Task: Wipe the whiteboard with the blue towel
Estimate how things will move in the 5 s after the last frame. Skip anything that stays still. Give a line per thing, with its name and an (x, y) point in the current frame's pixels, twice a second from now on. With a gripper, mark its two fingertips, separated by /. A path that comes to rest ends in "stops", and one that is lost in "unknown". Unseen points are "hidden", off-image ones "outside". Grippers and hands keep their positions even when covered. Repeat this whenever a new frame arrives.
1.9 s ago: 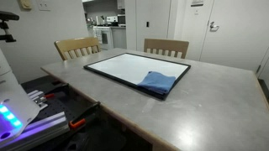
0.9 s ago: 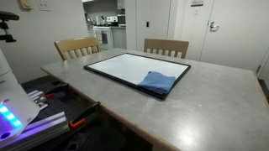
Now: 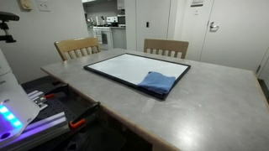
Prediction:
gripper: outside (117, 1)/(100, 2) (119, 5)/(102, 5) (124, 5)/(106, 7) (143, 9)/(123, 11) (152, 23)/(131, 21) (153, 27)/(132, 23) (168, 44)/(146, 40) (178, 62)/(157, 55) (177, 70)/(157, 62) (173, 76)/(153, 68)

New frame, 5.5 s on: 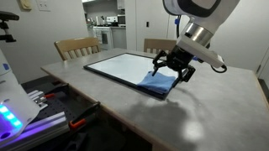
blue towel: (157, 82) (157, 82) (157, 82) (157, 82) (157, 82) (154, 81) (152, 80) (150, 79) (148, 79) (147, 78) (154, 78)
gripper: (172, 87)/(154, 77) (171, 86)/(155, 75) (170, 86)/(154, 75) (175, 84)/(158, 73) (174, 87)/(158, 76) (168, 88)/(153, 76) (164, 85)/(151, 73) (163, 85)/(155, 77) (160, 82)/(159, 81) (158, 80)/(158, 80) (165, 69)/(164, 69)

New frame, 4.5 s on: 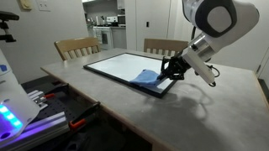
blue towel: (147, 78) (154, 78) (169, 71) (173, 77) (173, 81) (168, 80) (163, 79) (156, 78) (150, 77) (145, 76) (142, 74)
gripper: (159, 81)/(158, 81) (164, 70)/(164, 70) (175, 57)/(174, 57) (186, 55)/(186, 55) (175, 67)/(175, 67) (163, 70)/(163, 70) (155, 71)/(154, 71) (147, 70)/(147, 70) (142, 70)/(142, 69) (138, 69)/(137, 69) (134, 68)/(134, 68)

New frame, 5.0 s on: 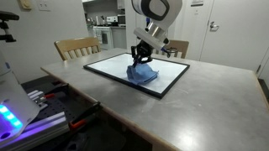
blue towel: (142, 74) (140, 74) (133, 74) (128, 72) (122, 70) (118, 69) (115, 68) (112, 67) (109, 66) (106, 65) (104, 64)
gripper: (134, 68)/(134, 68) (132, 69)/(131, 69) (125, 71)/(124, 70) (119, 70)/(118, 70) (114, 69)/(114, 69) (110, 68)/(110, 68) (108, 67)/(107, 67) (106, 66)/(106, 66) (102, 65)/(102, 65) (99, 65)/(99, 65) (98, 63)/(97, 63)

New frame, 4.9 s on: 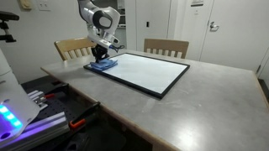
blue towel: (104, 65) (105, 61) (101, 54) (101, 40) (106, 38) (109, 44) (106, 43) (104, 41) (106, 49) (107, 55) (108, 58)
gripper: (97, 64)/(97, 64) (100, 59)/(100, 59) (97, 50)/(97, 49) (96, 29)/(96, 29) (108, 29)/(107, 29) (107, 39)/(107, 39) (106, 35)/(106, 35) (103, 34)/(103, 33) (110, 42)/(110, 42) (109, 50)/(109, 50) (115, 55)/(115, 55)

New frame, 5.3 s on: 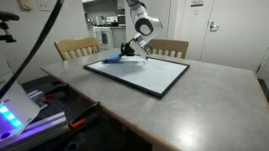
blue towel: (112, 59) (118, 59) (119, 60) (120, 60) (122, 61) (126, 63) (134, 66) (142, 67) (150, 69) (158, 70) (163, 72)
gripper: (120, 57)/(120, 57) (126, 61)/(126, 61) (127, 62)/(127, 62) (129, 63)/(129, 63) (131, 64)/(131, 64) (135, 66)/(135, 66) (143, 69)/(143, 69) (151, 71)/(150, 71) (160, 71)/(160, 71) (168, 71)/(168, 71) (175, 74)/(174, 74)

